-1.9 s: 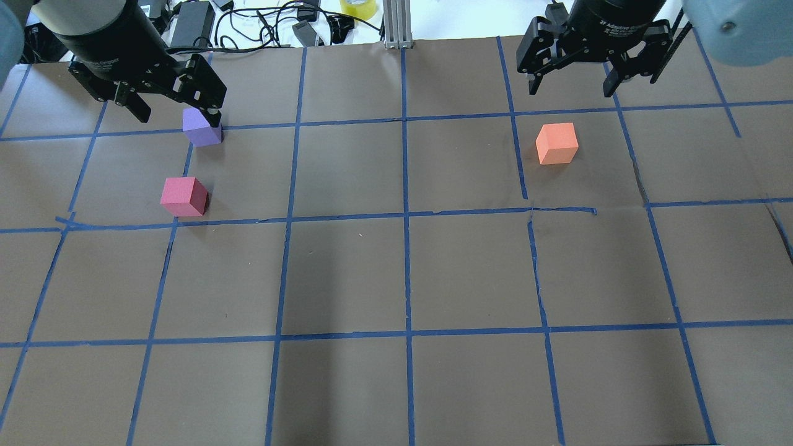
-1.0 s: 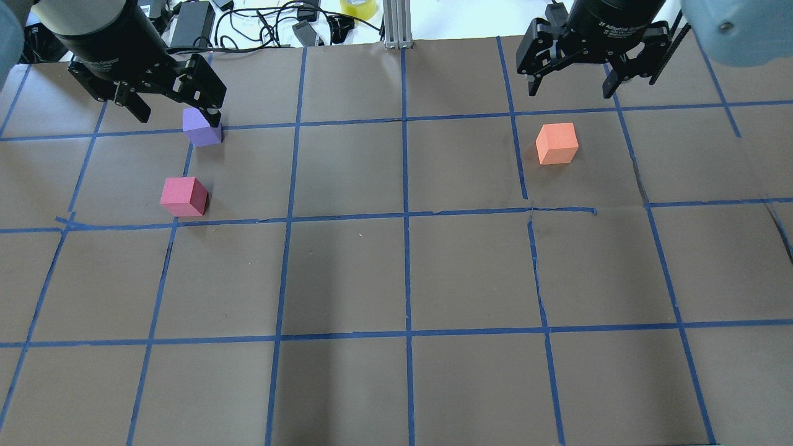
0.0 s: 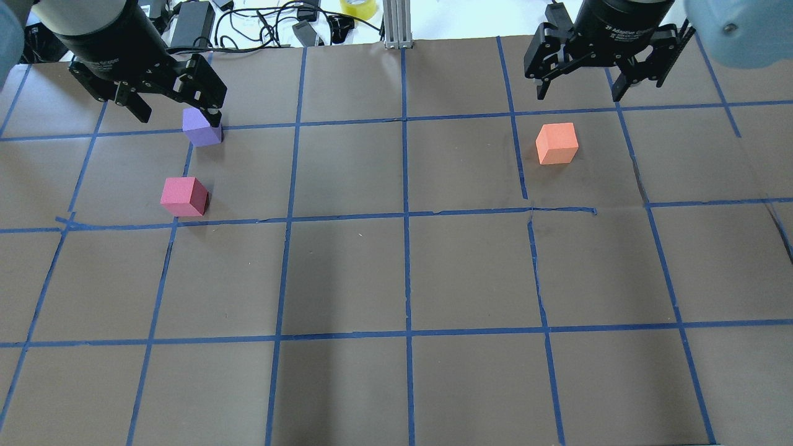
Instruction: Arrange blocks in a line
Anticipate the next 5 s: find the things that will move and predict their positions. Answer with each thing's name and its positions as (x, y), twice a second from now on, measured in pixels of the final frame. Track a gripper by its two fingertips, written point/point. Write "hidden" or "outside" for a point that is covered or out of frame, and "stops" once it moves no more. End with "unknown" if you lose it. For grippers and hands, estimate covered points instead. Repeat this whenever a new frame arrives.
orange block: (556, 144) (556, 144) (556, 144) (556, 144) (556, 144) (556, 144) (556, 144) (556, 143) (556, 142) (526, 139) (463, 134)
robot's right gripper: (542, 93)/(611, 96) (541, 94)/(610, 96) (543, 96)/(611, 96) (577, 83)/(645, 86) (601, 86)/(658, 86) (557, 104)/(602, 103) (539, 131)/(580, 130) (536, 139)/(574, 139) (542, 141)/(567, 140) (521, 137)/(546, 136) (445, 129)/(470, 130)

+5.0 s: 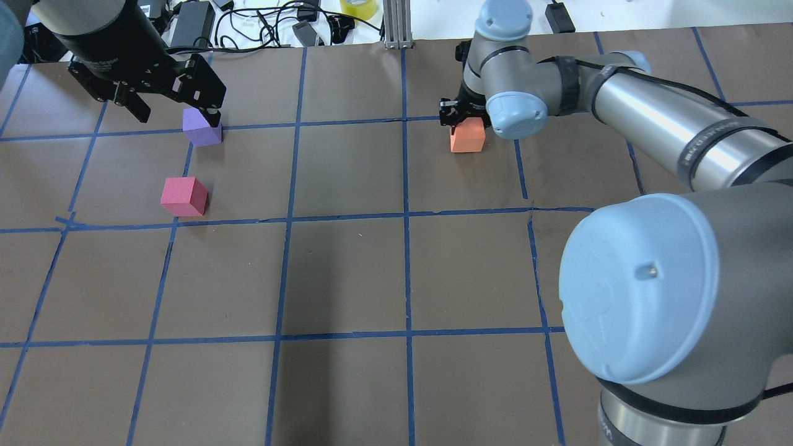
orange block: (467, 134) (426, 135) (396, 138) (392, 144) stops
robot's left gripper: (151, 119)/(215, 122) (150, 119)/(215, 122) (150, 118)/(214, 122) (150, 119)/(214, 122) (150, 118)/(214, 122) (149, 119)/(214, 122) (149, 118)/(214, 122) (148, 117)/(213, 121) (147, 116)/(212, 120) (148, 109)/(212, 114) (184, 99)/(246, 96)
robot's right gripper: (453, 130)/(478, 130) (401, 132)/(426, 132) (385, 135)/(410, 136) (382, 141)/(407, 142) (381, 142)/(406, 144) (381, 144)/(406, 146) (380, 145)/(405, 147) (375, 145)/(409, 147) (374, 125)/(418, 126) (420, 98)/(474, 100) (493, 109)/(557, 115)

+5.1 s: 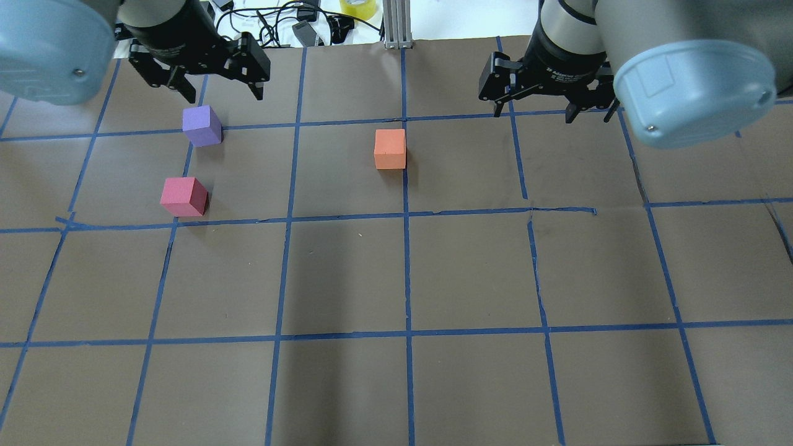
orange block: (390, 149) (390, 149) (390, 149) (390, 149) (390, 149) (390, 149) (388, 148) (369, 140) (325, 122) (265, 114) (193, 134)
robot's left gripper: (197, 98)/(258, 94) (282, 101)/(335, 96) (336, 118)/(382, 112) (359, 128)/(402, 122) (366, 136)/(407, 128) (370, 142)/(409, 135) (370, 145)/(404, 139) (372, 134)/(395, 130) (326, 114)/(350, 110) (254, 110)/(279, 107) (182, 130)/(206, 128)
robot's right gripper: (499, 109)/(565, 116) (513, 99)/(580, 104) stops

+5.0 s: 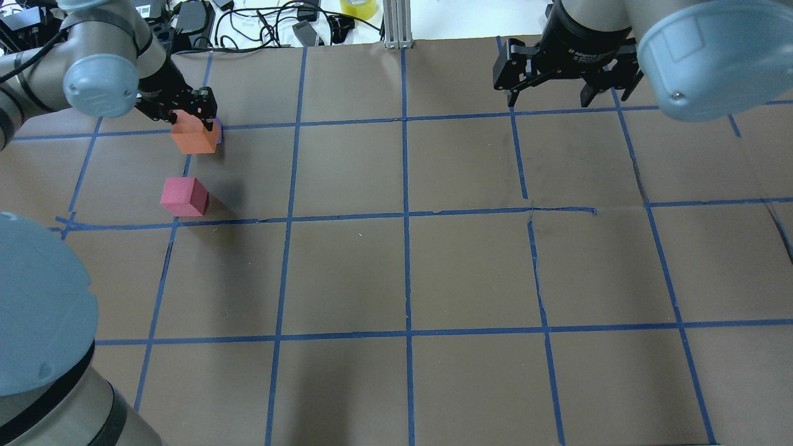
orange block: (195, 133) (179, 143) (183, 149) (189, 154) (193, 158) stops
robot's left gripper: (187, 127)/(212, 126) (166, 139)/(190, 138) (177, 147)/(200, 146) (182, 153)/(205, 152) (184, 155)/(206, 154) (183, 156)/(205, 155) (183, 157)/(207, 155) (169, 149)/(208, 146) (166, 129)/(210, 127) (196, 116)/(251, 114) (203, 130)/(266, 131)

